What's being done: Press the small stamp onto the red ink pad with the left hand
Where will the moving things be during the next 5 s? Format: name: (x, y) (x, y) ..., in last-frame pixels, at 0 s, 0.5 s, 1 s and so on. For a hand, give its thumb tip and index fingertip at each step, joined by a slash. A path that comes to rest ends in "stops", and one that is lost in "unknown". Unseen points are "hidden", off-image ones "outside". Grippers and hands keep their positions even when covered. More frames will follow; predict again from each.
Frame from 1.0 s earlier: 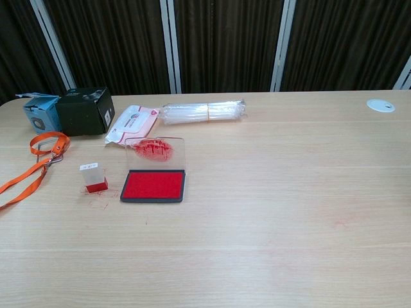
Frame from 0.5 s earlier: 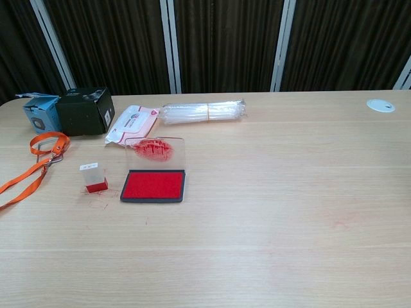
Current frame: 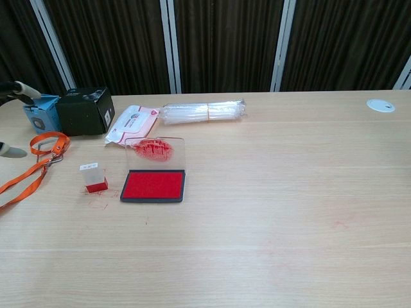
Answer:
small clear stamp with red base: (94, 178) (94, 178) (94, 178) (94, 178) (95, 177) (95, 177) (114, 160) (139, 161) (141, 170) (144, 176) (142, 176)
left robot hand: (26, 154)/(40, 96) (81, 166)/(86, 139) (95, 175)/(95, 155) (96, 172)/(95, 160) (96, 171)/(94, 162) (96, 169)/(94, 162) (115, 151)/(114, 144) (142, 155)/(141, 146) (144, 164)/(143, 155) (147, 171)/(146, 162) (145, 171)/(143, 162)

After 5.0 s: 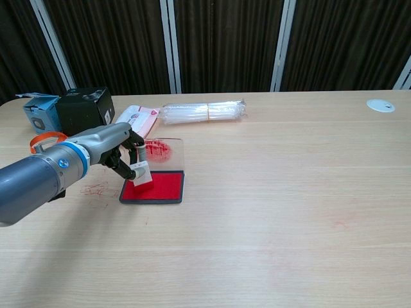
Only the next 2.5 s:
small clear stamp with red base: (142, 176) (109, 165) (95, 175) (95, 181) (94, 184) (94, 185)
left robot hand: (145, 171)/(143, 162) (111, 157)/(109, 149) (97, 167)/(97, 159) (94, 175)/(94, 167) (91, 187)/(96, 163) (59, 166)/(70, 124)

